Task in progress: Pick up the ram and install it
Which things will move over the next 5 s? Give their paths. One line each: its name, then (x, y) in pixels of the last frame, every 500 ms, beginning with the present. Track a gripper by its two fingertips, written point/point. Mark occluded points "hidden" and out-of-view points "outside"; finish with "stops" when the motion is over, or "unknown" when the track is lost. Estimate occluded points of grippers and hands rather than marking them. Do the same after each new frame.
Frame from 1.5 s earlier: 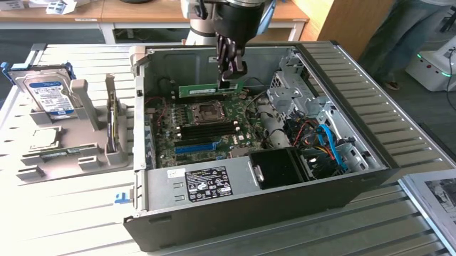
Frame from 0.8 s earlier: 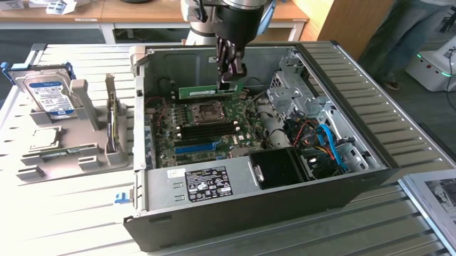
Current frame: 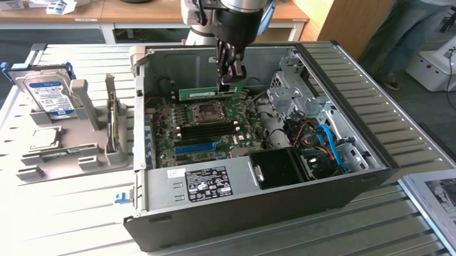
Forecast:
green RAM stick: (211, 92) (211, 93) (211, 94) (210, 95) (210, 96) (210, 97) (210, 98) (210, 99) (210, 100) stops
black robot gripper: (224, 92)/(223, 89) (224, 93)/(223, 90) (224, 94)/(223, 91) (224, 95)/(223, 92) (224, 96)/(223, 93) (224, 97)/(223, 94) (223, 98)/(223, 95) (223, 99)/(222, 96) stops

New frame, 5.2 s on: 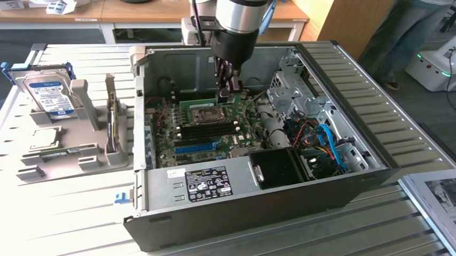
green RAM stick: (210, 103) (210, 104) (210, 106) (210, 107) (210, 107) (210, 108) (210, 109) (210, 110) (210, 112) stops
black robot gripper: (222, 102)/(222, 100) (222, 104)/(221, 101) (222, 105)/(221, 102) (222, 106)/(221, 104) (222, 107)/(221, 104) (222, 107)/(221, 104) (222, 108)/(221, 105) (221, 110)/(221, 107) (221, 111)/(220, 108) stops

